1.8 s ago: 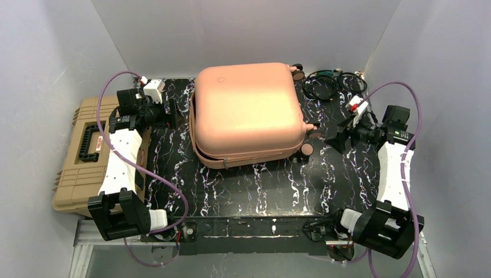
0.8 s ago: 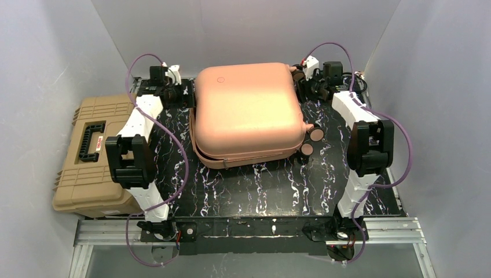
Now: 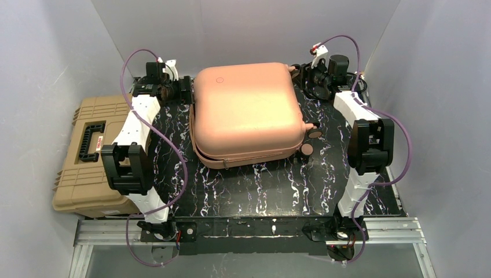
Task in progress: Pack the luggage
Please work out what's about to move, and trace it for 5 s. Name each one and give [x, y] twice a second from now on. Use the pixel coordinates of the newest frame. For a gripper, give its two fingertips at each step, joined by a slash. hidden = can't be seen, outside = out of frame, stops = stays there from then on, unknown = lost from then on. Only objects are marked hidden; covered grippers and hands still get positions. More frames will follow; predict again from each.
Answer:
robot's left gripper: [176, 103]/[195, 101] [179, 98]/[198, 96] [179, 97]/[198, 95] [174, 100]/[193, 97] [166, 109]/[185, 106] [167, 110]/[186, 107] [167, 109]/[185, 106] [166, 118]/[186, 115] stops
robot's right gripper: [291, 79]/[301, 75] [277, 74]/[291, 62] [310, 79]/[322, 62] [297, 81]/[304, 62] [290, 73]/[301, 56] [283, 70]/[294, 55] [277, 58]/[290, 45] [312, 71]/[331, 58] [310, 147]/[318, 131] [302, 164]/[306, 151] [295, 154]/[300, 144]

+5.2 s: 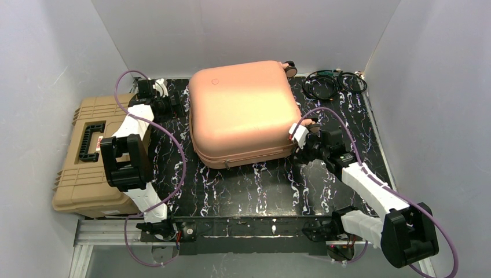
robot's right gripper: [294, 153]/[301, 141] [293, 148]/[301, 140] [293, 150]/[300, 141] [295, 148]/[302, 140] [300, 146]/[305, 141] [297, 151]/[302, 144] [298, 151]/[307, 142] [307, 149]/[313, 142] [303, 158]/[303, 152] [302, 153]/[301, 148] [300, 152]/[300, 147]

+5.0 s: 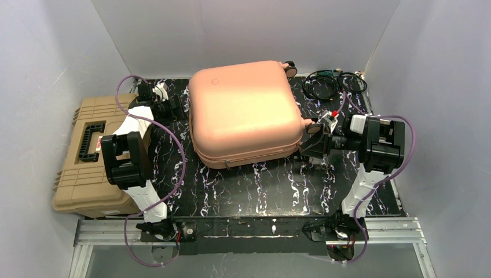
robot's right gripper: [300, 152]/[300, 147] [297, 149]/[297, 148] [298, 150]/[298, 149] [308, 155]/[310, 146] [329, 157]/[339, 141] [327, 141]/[340, 130] [307, 144]/[314, 136] [299, 148]/[305, 139] [296, 148]/[301, 140] [297, 145]/[299, 142] [298, 146]/[298, 146]

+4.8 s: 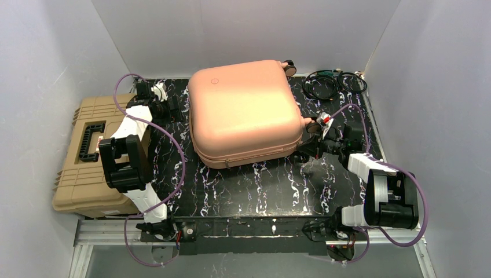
robot's left gripper: [165, 125]/[183, 120] [167, 126]/[184, 120] [174, 129]/[189, 121] [179, 128]/[194, 120] [179, 129]/[194, 122] [181, 132]/[197, 126] [192, 135]/[197, 133] [195, 136]/[197, 136] stops
robot's right gripper: [296, 147]/[296, 147] [299, 146]/[299, 146] [300, 145]/[300, 145] [300, 145]/[300, 145] [302, 145]/[302, 145] [303, 144]/[303, 144] [303, 144]/[303, 144] [309, 138]/[309, 138] [315, 134]/[315, 134] [313, 126]/[313, 126] [309, 121]/[309, 121]

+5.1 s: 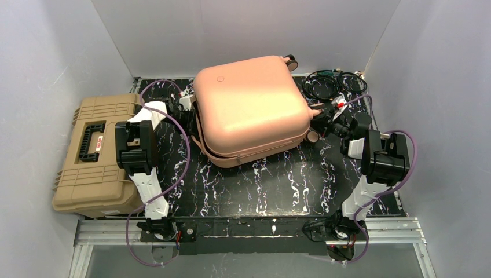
robot's left gripper: [196, 136]/[199, 136] [195, 135]/[198, 135] [189, 130]/[192, 131] [186, 128]/[189, 128] [187, 128]/[190, 128] [189, 126]/[192, 126] [194, 126]/[197, 127] stops
robot's right gripper: [309, 120]/[309, 120] [304, 114]/[304, 114] [299, 127]/[299, 127] [297, 137]/[297, 137] [299, 121]/[299, 121] [299, 133]/[299, 133] [305, 133]/[305, 133] [305, 116]/[305, 116] [304, 110]/[304, 110] [296, 98]/[296, 98] [298, 118]/[298, 118]

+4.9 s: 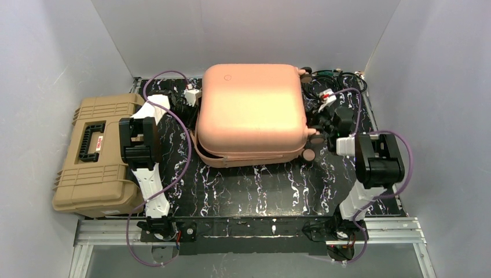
pink hard-shell suitcase: [253, 115] [250, 121] [246, 124] [243, 124] stops
robot's left gripper: [197, 128]/[200, 130] [186, 111]/[198, 117] [183, 88]/[201, 93] [174, 79]/[195, 84] [222, 90]/[236, 111] [267, 114]/[271, 140] [287, 145]/[284, 170] [293, 143]/[291, 169] [294, 150]/[291, 165] [293, 153]/[290, 164] [288, 159]/[284, 169]
robot's right gripper: [299, 112]/[299, 112] [297, 131]/[297, 131] [297, 130]/[297, 130] [294, 128]/[294, 128] [291, 127]/[291, 127] [293, 127]/[293, 127] [294, 127]/[294, 127] [295, 127]/[295, 127] [295, 128]/[295, 128] stops

